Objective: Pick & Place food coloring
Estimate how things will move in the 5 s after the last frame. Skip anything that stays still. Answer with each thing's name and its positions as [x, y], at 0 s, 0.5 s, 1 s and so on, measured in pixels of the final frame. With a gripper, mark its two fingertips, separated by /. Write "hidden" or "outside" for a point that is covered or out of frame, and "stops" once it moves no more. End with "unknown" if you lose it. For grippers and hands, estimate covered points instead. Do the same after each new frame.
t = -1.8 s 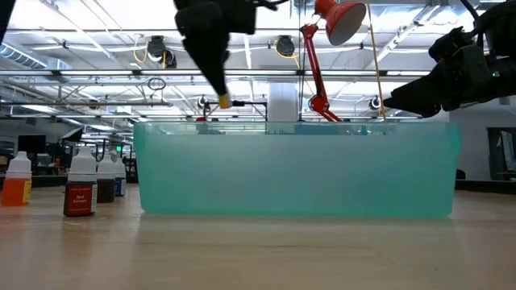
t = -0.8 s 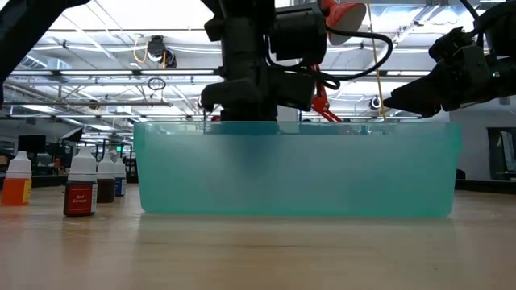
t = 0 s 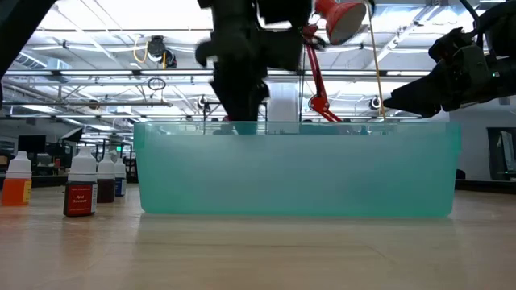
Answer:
robot's left gripper: [251, 137]/[246, 134] [216, 98]/[213, 92] [163, 145]/[163, 140] [125, 156]/[126, 148] [104, 149]/[109, 146] [84, 163]/[91, 162] [82, 167]/[89, 167] [73, 178]/[79, 181] [74, 178]/[79, 182] [77, 179]/[78, 180] [132, 123]/[132, 123]

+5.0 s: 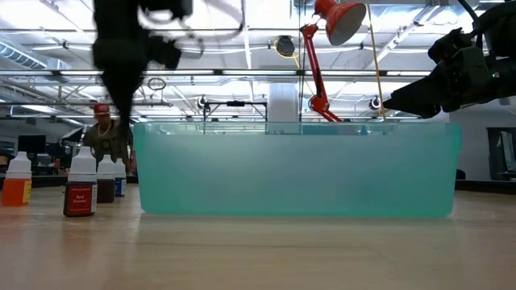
dark purple food coloring bottle: [124, 126] [228, 101] hidden hidden hidden hidden hidden hidden hidden hidden hidden
robot's left gripper: [132, 123]/[132, 123] [237, 100]/[235, 98] [288, 139]/[287, 139] [291, 168]/[290, 168] [292, 179]/[290, 180] [289, 151]/[286, 150] [164, 138]/[158, 137] [135, 150]/[134, 148] [119, 173]/[119, 172] stops

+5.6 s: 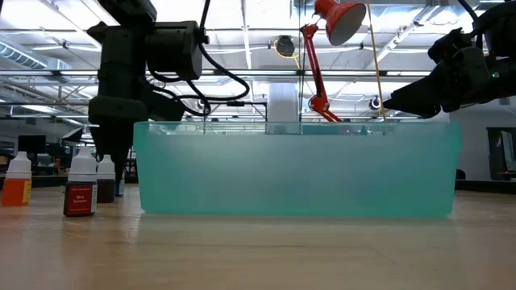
blue food coloring bottle: [119, 178] [119, 178] [119, 178] [119, 178] [119, 178] [119, 178] [119, 178] [119, 178] [119, 178] [122, 169] [169, 127]
robot's left gripper: [114, 185]/[113, 186] [114, 184]/[112, 186] [126, 172]/[125, 172] [124, 173]/[123, 171] [124, 173]/[124, 171] [123, 173]/[122, 172] [122, 173]/[122, 172] [125, 181]/[124, 180] [122, 181]/[120, 180] [122, 178]/[122, 178] [196, 96]/[195, 94]

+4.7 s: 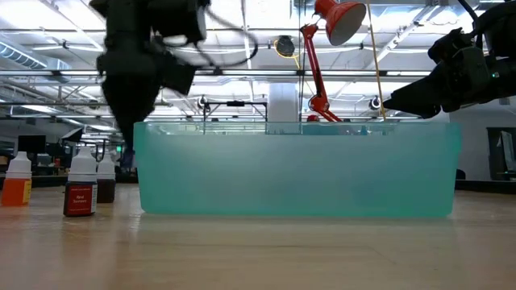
blue food coloring bottle: [128, 151] [196, 112] hidden hidden hidden hidden hidden hidden hidden hidden hidden
brown food coloring bottle: [106, 180] [106, 180] [106, 180] [106, 180] [106, 180] [106, 180] [106, 180] [106, 180] [107, 179] [156, 152] [216, 119]
robot's left gripper: [137, 151]/[137, 150] [205, 116]/[205, 114] [202, 180]/[200, 180] [209, 167]/[204, 163] [157, 97]/[153, 84] [123, 158]/[125, 150] [113, 179]/[117, 177] [108, 180]/[110, 177] [113, 179]/[113, 178] [156, 112]/[155, 110] [231, 90]/[231, 87]

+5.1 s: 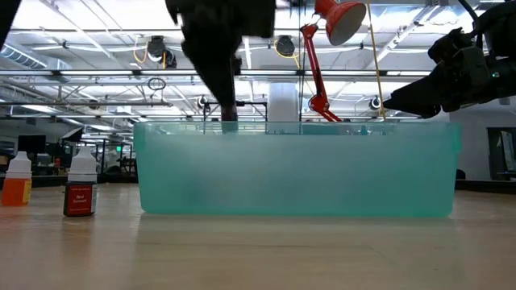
black food coloring bottle: hidden hidden hidden hidden hidden hidden hidden hidden hidden [77, 98] [147, 87]
robot's left gripper: [235, 113]/[234, 111] [232, 180]/[231, 179] [228, 150]/[225, 143] [131, 92]/[138, 90] [16, 129]/[39, 126] outside outside outside outside outside [146, 72]/[150, 69]

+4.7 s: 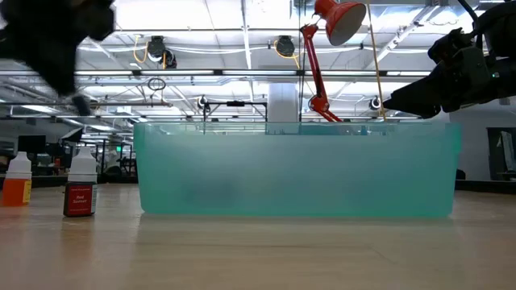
black food coloring bottle: [77, 98] [194, 80] [279, 172] [315, 200] [320, 201] stops
orange food coloring bottle: [18, 180] [18, 180] [18, 180] [18, 180] [18, 180] [18, 180] [18, 180] [19, 180] [40, 170] [94, 129] [159, 83]
robot's left gripper: [71, 97]/[76, 95] [194, 72]/[197, 69] [223, 128]/[223, 127] [215, 121]/[216, 120] [106, 75]/[113, 72] [17, 146]/[37, 149] [6, 176]/[29, 179] [2, 177]/[20, 180] [22, 175]/[26, 176] [59, 141]/[63, 140] [150, 83]/[154, 80]

